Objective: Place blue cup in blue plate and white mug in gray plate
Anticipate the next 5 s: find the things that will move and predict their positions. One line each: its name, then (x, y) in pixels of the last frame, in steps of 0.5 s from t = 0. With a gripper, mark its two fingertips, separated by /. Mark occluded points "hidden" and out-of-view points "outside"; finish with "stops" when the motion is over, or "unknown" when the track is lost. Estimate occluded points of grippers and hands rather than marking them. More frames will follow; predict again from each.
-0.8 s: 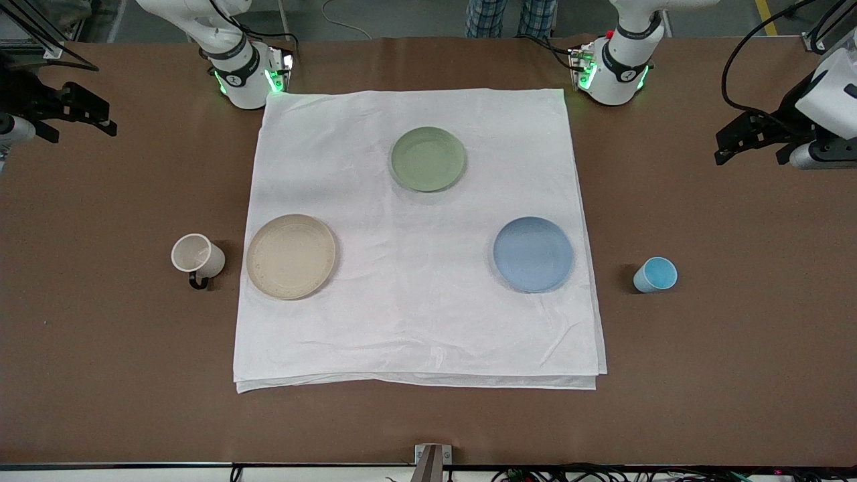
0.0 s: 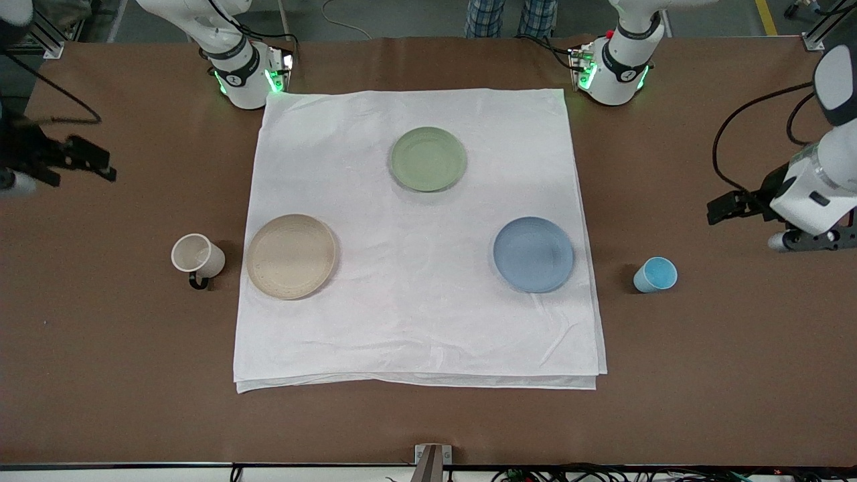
white mug with black handle: (198, 258) (198, 258) (198, 258) (201, 253) (243, 245) (288, 239) stops
small blue cup: (655, 274) (655, 274) (655, 274) (658, 278) (615, 264) (561, 247) (544, 249) stops
robot's left gripper: (711, 219)/(762, 216) (684, 263)/(724, 259) (666, 274)/(693, 271) (669, 276)/(671, 276) (631, 264)/(632, 264) (568, 243)/(570, 242) (550, 251)/(565, 245) (615, 259)/(655, 243) (712, 233)/(764, 226) (723, 181)/(781, 178) (712, 158)/(769, 156)
robot's right gripper: (61, 180)/(112, 175) (136, 279)/(176, 276) (173, 279)/(205, 279) (194, 273)/(201, 273) (237, 260)/(244, 261) (277, 255)/(288, 257) (224, 251)/(263, 255) (118, 223)/(164, 222) (68, 205)/(119, 205) (76, 200)/(126, 199) (78, 158)/(128, 156)

